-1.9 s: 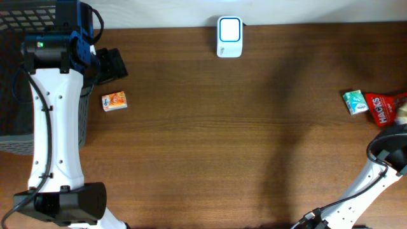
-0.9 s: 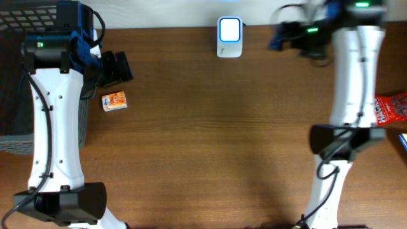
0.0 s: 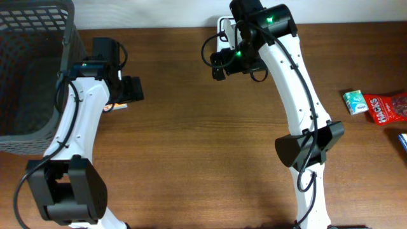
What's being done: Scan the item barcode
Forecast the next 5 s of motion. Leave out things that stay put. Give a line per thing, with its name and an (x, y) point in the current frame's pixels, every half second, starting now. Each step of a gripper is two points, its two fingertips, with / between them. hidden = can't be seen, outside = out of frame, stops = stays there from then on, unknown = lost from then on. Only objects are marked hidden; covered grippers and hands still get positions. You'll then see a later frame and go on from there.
orange tissue pack: (114, 101) (114, 101) (114, 101) (114, 101) hidden hidden hidden (184, 114) stops
robot's left gripper: (104, 103)/(135, 96) (134, 84)/(165, 90) (123, 80)/(147, 86) (118, 91)/(137, 96) (114, 96)/(131, 99) (123, 102)/(127, 103) (159, 101)/(159, 101) (189, 113)/(209, 113) (145, 64)/(172, 59) (112, 43)/(149, 39) (77, 115)/(120, 103)
robot's right gripper: (214, 77)/(243, 70) (214, 77)/(243, 70) (214, 77)/(243, 70) (214, 77)/(243, 70) (214, 77)/(243, 70) (214, 77)/(243, 70) (214, 77)/(243, 70) (214, 77)/(243, 70) (214, 76)/(243, 70) (208, 81)/(236, 77) (173, 97)/(200, 85)

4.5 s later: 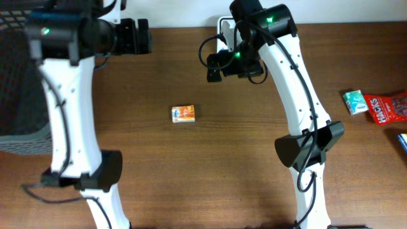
orange tissue pack: (183, 114) (183, 114) (183, 114) hidden (183, 114) (183, 114) (183, 114) (196, 119) (206, 122) (205, 127) (201, 129)
robot's left gripper: (112, 43)/(149, 39) (77, 115)/(120, 103) (81, 136)/(120, 123) (78, 136)/(117, 123) stops
robot's right gripper: (208, 81)/(236, 77) (173, 97)/(200, 85) (179, 110)/(192, 102) (180, 127)/(186, 117) (180, 121)/(186, 111) (181, 123)/(186, 114) (183, 117)/(183, 117) (202, 93)/(202, 93) (212, 118)/(216, 120) (236, 110)/(263, 112) (198, 121)/(218, 113)

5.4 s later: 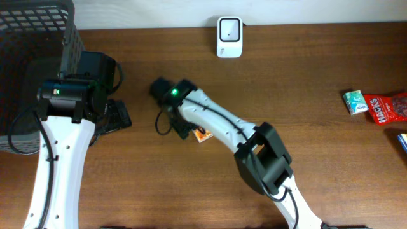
orange tissue pack: (201, 129) (201, 130) (200, 133) (203, 125) (206, 124) (206, 132) (206, 133) (207, 133) (201, 131) (192, 129) (214, 145)
robot's right gripper: (188, 131)/(204, 119) (195, 127)/(200, 123) (196, 133)/(199, 131) (192, 126)/(193, 126) (220, 127)/(227, 126) (217, 125)/(232, 124) (198, 117)/(211, 113) (194, 126)/(205, 125) (205, 126)/(205, 126) (185, 129)/(186, 129) (204, 126)/(225, 127)

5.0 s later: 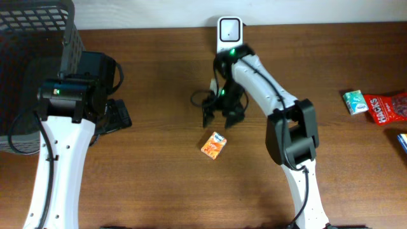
orange tissue pack: (214, 145) (214, 145) (214, 145) (214, 145) (213, 146) (210, 145) hidden hidden hidden (237, 111) hidden
robot's right gripper: (204, 126)/(225, 127) (225, 98)/(249, 98) (225, 128)/(254, 133) (212, 139)/(234, 152) (214, 145)/(227, 154) (213, 148)/(216, 150) (243, 119)/(244, 119) (244, 112)/(245, 112) (230, 112)/(230, 112) (237, 112)/(238, 111) (227, 126)/(238, 112)

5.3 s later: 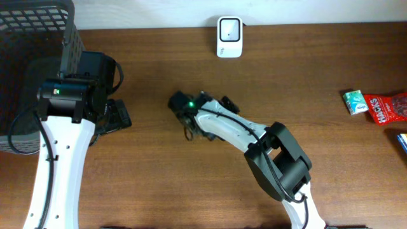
robot's left gripper: (77, 136)/(116, 123) (77, 136)/(116, 123) (77, 136)/(116, 123) (77, 136)/(116, 123) (77, 136)/(116, 123) (77, 136)/(116, 123) (77, 136)/(116, 123) (77, 136)/(116, 123) (76, 137)/(116, 124) (79, 131)/(117, 117) (138, 108)/(169, 96)
robot's right gripper: (219, 127)/(237, 108) (241, 89)/(254, 88) (247, 105)/(273, 111) (264, 99)/(279, 117) (246, 114)/(257, 131) (259, 109)/(286, 120) (230, 124)/(257, 113) (287, 102)/(317, 109) (306, 102)/(331, 119) stops

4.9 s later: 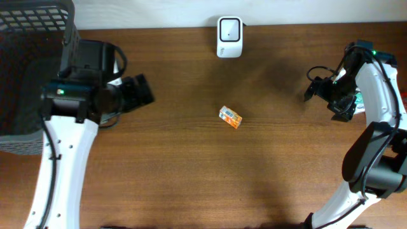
orange tissue pack: (230, 117) (230, 117) (230, 117) (231, 117) (231, 108) (229, 90) (227, 90) (224, 84) (224, 80) stops
robot's left gripper: (118, 108)/(151, 93) (197, 116)/(219, 108) (209, 110)/(226, 97) (222, 115)/(234, 105) (230, 110)/(230, 110) (228, 83)/(228, 83) (230, 80)/(230, 79) (226, 74)/(226, 74) (225, 69)/(225, 69) (225, 69)/(225, 68) (225, 74)/(225, 62)
robot's right gripper: (306, 100)/(331, 117) (305, 100)/(331, 117) (300, 100)/(324, 118) (293, 100)/(318, 118) (289, 104)/(314, 121) (262, 90)/(279, 106) (234, 84)/(242, 98) (231, 81)/(233, 90) (229, 87)/(231, 93) (229, 84)/(230, 90) (229, 87)/(229, 87)

